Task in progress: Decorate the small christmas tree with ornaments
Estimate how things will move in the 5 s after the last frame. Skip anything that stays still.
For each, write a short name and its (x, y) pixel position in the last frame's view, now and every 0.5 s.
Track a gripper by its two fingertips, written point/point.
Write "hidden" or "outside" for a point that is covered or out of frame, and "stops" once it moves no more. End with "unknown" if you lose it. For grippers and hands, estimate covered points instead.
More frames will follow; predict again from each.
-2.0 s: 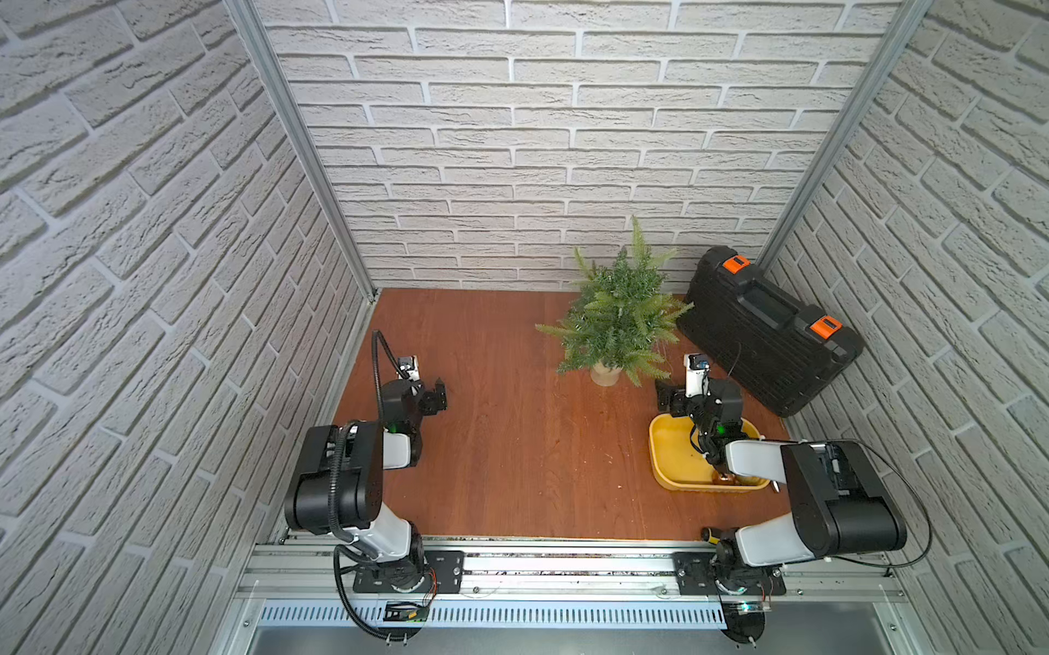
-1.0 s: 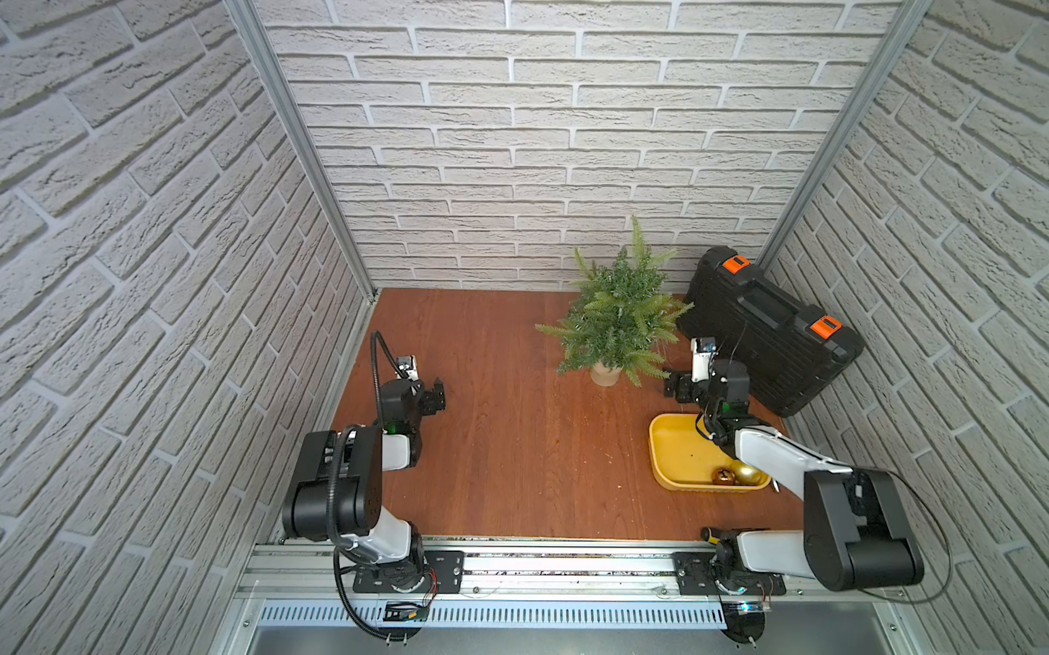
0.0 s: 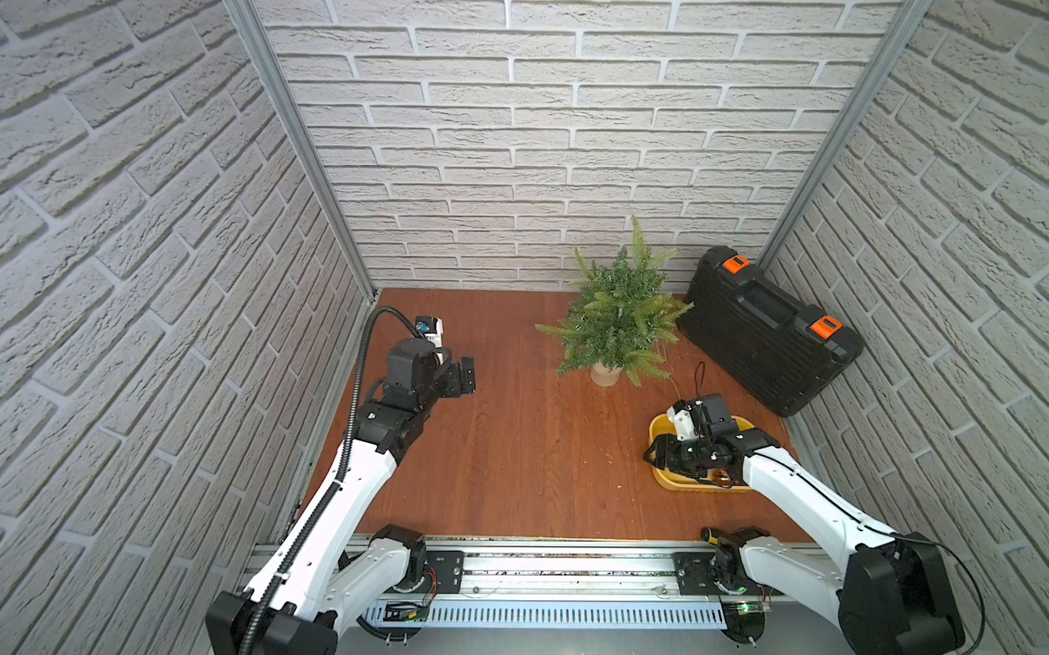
yellow plastic tray: (708, 454) (688, 457) (644, 462) (598, 468) (578, 471) stops
gold ball ornament: hidden hidden (682, 485) (633, 491) (615, 491) stops
small brown ball ornament: (724, 477) (700, 480) (657, 486) (606, 493) (591, 497) stops
robot's left gripper: (426, 360)/(471, 360) (404, 373)/(448, 368) (409, 377)/(451, 370) stops
robot's right gripper: (644, 458)/(663, 464) (620, 468)/(632, 470) (576, 476)/(588, 475) (527, 477)/(540, 473) (510, 494)/(521, 489) (517, 491)/(537, 480) (593, 463)/(620, 453) (590, 463)/(615, 454) (583, 465)/(608, 456) (585, 457)/(607, 449) (601, 431)/(622, 418)

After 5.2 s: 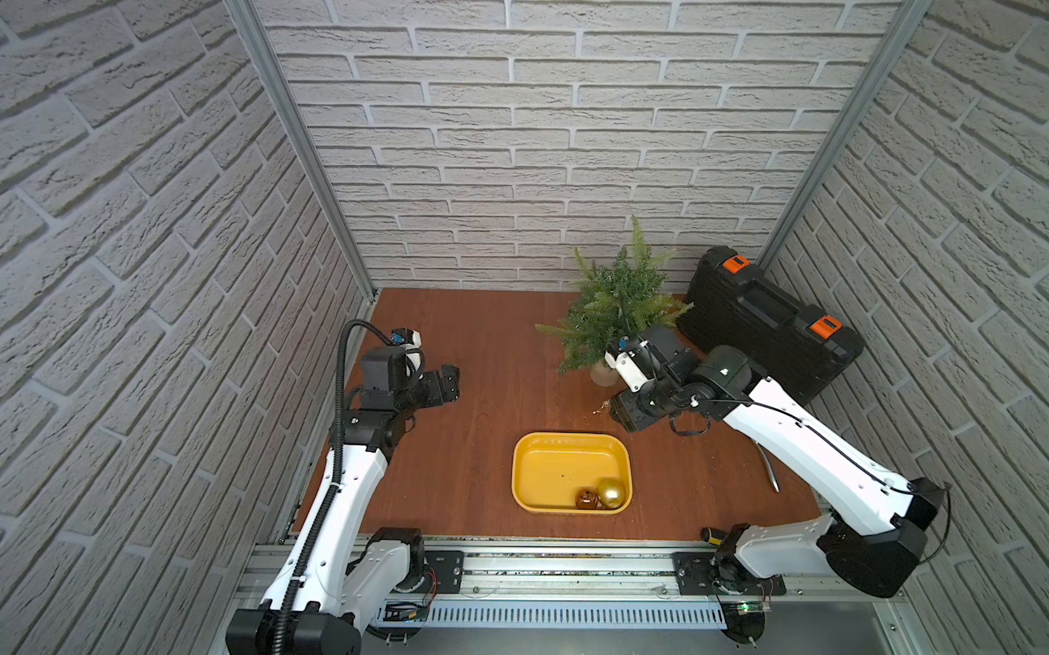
shiny silver ball ornament: hidden (677, 342) (678, 313) (680, 303) (678, 299) (676, 297) (673, 294) (675, 297) (677, 309) (672, 318) (665, 320)
robot's left gripper: (417, 378)/(458, 372) (432, 380)/(470, 373) (426, 378)/(466, 375) (421, 380)/(462, 377) (421, 380)/(462, 377) (421, 381)/(462, 377) (421, 381)/(462, 377) (421, 381)/(462, 377) (421, 381)/(462, 377) (422, 381)/(462, 377) (435, 384)/(476, 384)
robot's right gripper: (613, 414)/(635, 402) (659, 364)/(684, 355) (668, 320)/(694, 315) (674, 311)/(701, 307) (670, 306)/(697, 303) (670, 305)/(697, 302) (669, 299)/(696, 296) (675, 297)/(702, 294) (677, 317)/(704, 314) (666, 324)/(691, 322) (670, 328)/(702, 326)

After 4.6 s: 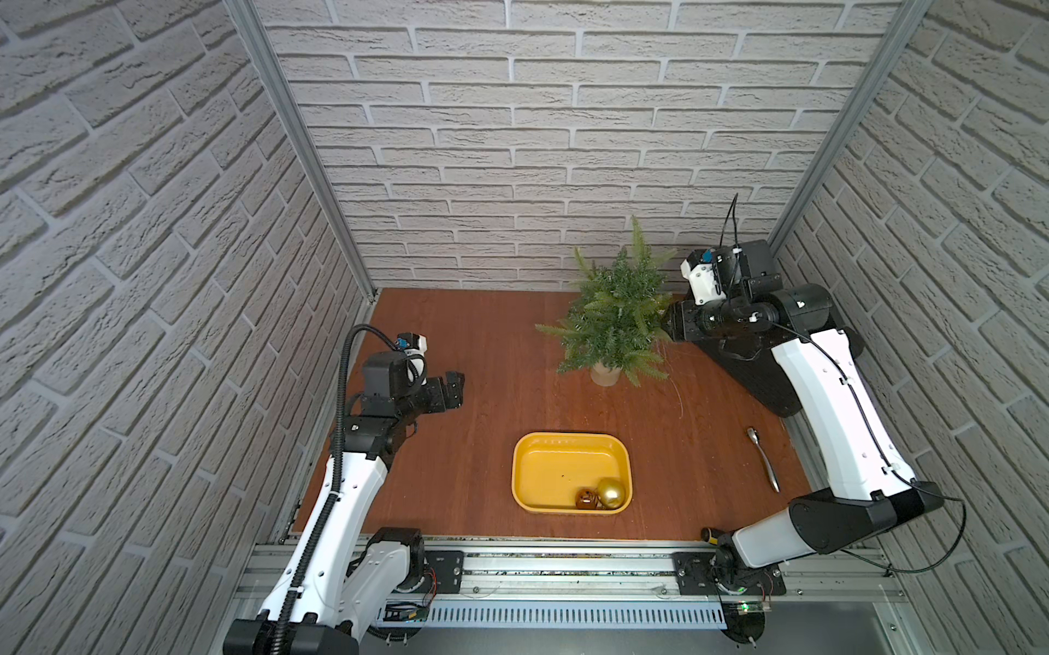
gold ball ornament: (610, 493) (610, 493) (610, 493) (610, 493) hidden hidden hidden hidden hidden hidden (562, 333)
small brown ball ornament: (587, 498) (587, 498) (587, 498) (587, 498) (578, 497) (559, 492) (546, 493) (534, 489) stops
robot's left gripper: (422, 381)/(462, 378) (442, 384)/(483, 386) (523, 401)/(558, 420) (575, 447)/(603, 471) (593, 468)/(621, 494) (560, 457)/(587, 480) (554, 455)/(578, 473) (559, 452)/(581, 468) (560, 452)/(580, 466) (557, 401)/(579, 413) (554, 333)/(576, 344)
robot's right gripper: (664, 323)/(691, 321) (675, 331)/(708, 330) (683, 382)/(714, 385) (679, 392)/(708, 395) (681, 391)/(710, 394) (680, 391)/(709, 393) (679, 391)/(708, 393) (678, 390)/(707, 393) (679, 389)/(707, 391) (678, 386)/(705, 388) (664, 368)/(682, 364)

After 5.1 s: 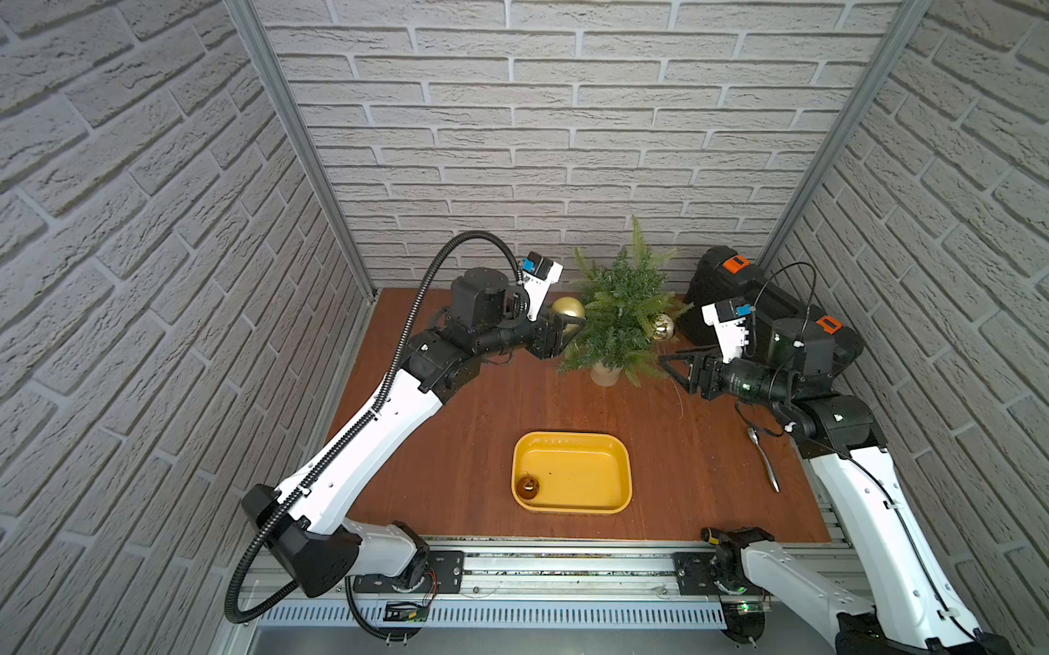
gold ball ornament: (567, 313) (580, 284) (588, 283) (588, 283) (586, 280) (590, 280) (584, 269) stops
robot's left gripper: (562, 311)/(584, 323) (583, 278)/(598, 293) (592, 280)/(601, 297) (592, 280)/(601, 298) (587, 277)/(597, 294) (590, 275)/(602, 289) (585, 265)/(597, 278) stops
robot's right gripper: (659, 360)/(674, 354) (621, 337)/(628, 326) (602, 317)/(607, 305) (597, 315)/(599, 312) (604, 316)/(605, 315) (611, 307)/(612, 306) (608, 299)/(609, 298) stops

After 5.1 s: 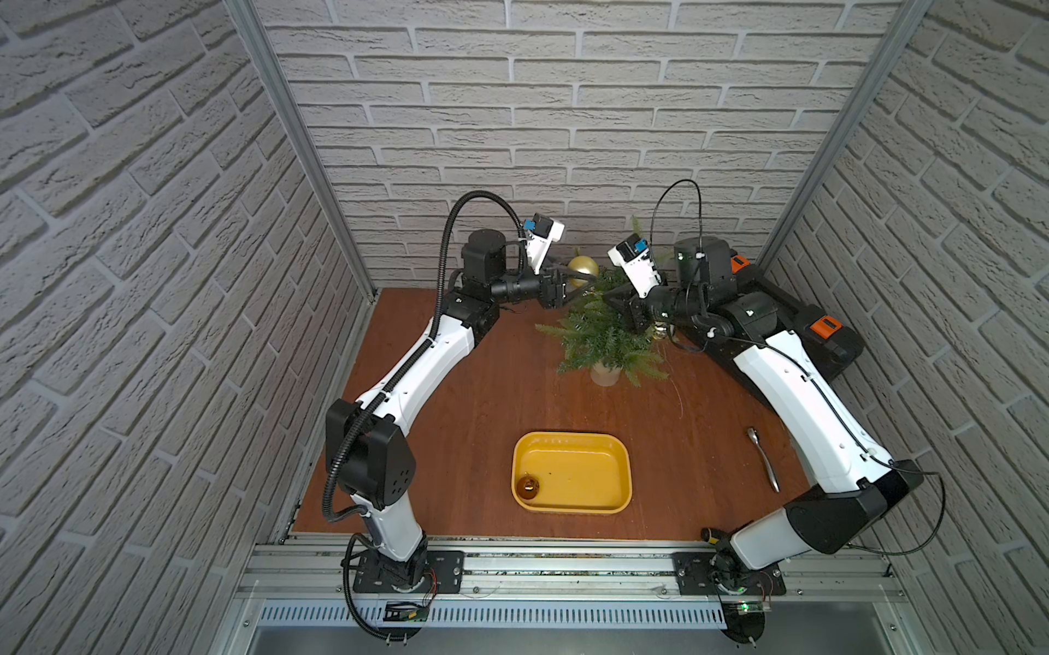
gold ball ornament: (582, 272) (582, 280) (582, 282) (582, 282) (582, 282) (586, 289) (603, 311) (587, 321) (594, 327) stops
robot's left gripper: (584, 269)/(595, 280) (584, 277)/(595, 287) (584, 278)/(594, 289) (584, 278)/(595, 289) (584, 278)/(594, 288) (582, 279)/(592, 289) (578, 287)/(591, 298) (575, 291)/(589, 302) (574, 294)/(588, 306) (573, 297)/(587, 309) (542, 316)/(563, 328)
robot's right gripper: (603, 299)/(604, 298) (601, 301)/(601, 300) (601, 303)/(601, 302) (602, 307)/(603, 306) (607, 302)/(608, 301) (610, 300)/(611, 300) (612, 301)/(613, 300) (610, 300)/(611, 299) (599, 306)/(609, 296) (608, 305)/(619, 294) (609, 359)/(618, 347)

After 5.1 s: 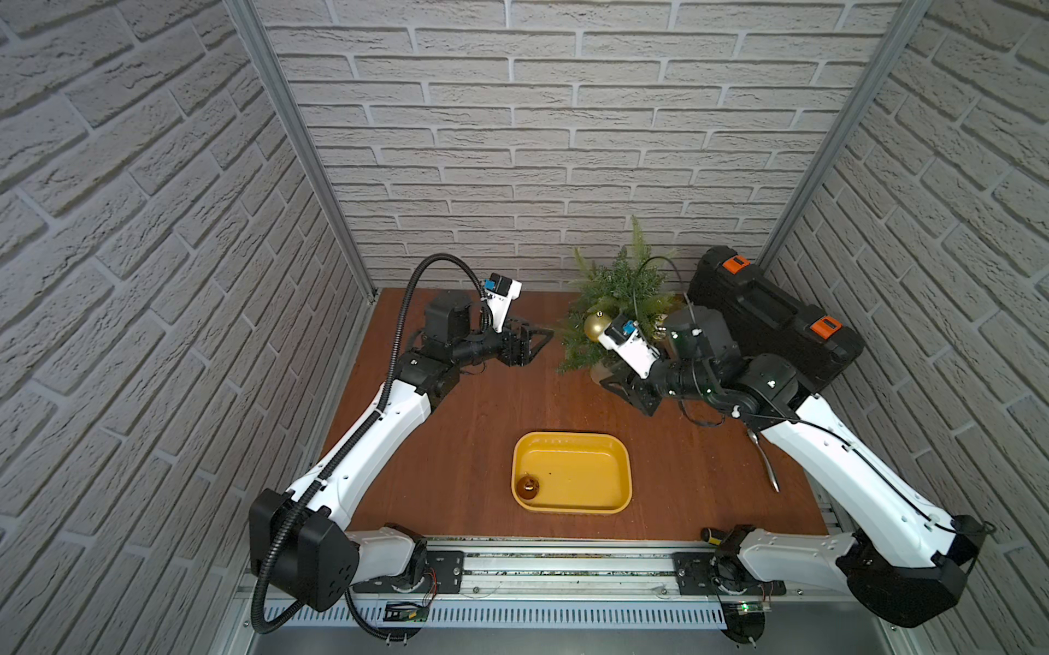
small brown ball ornament: (528, 486) (528, 486) (530, 483) (533, 463) (533, 457) hidden hidden hidden hidden hidden hidden
robot's left gripper: (529, 323)/(551, 334) (465, 354)/(493, 359) (450, 369)/(480, 374) stops
robot's right gripper: (602, 384)/(610, 372) (553, 477)/(563, 458) (526, 491)/(540, 472) (535, 469)/(552, 455) (531, 464)/(548, 450) (522, 459)/(539, 446) (530, 464)/(546, 452) (564, 477)/(582, 463) (591, 463)/(612, 449) (591, 473)/(614, 464) (574, 469)/(593, 462)

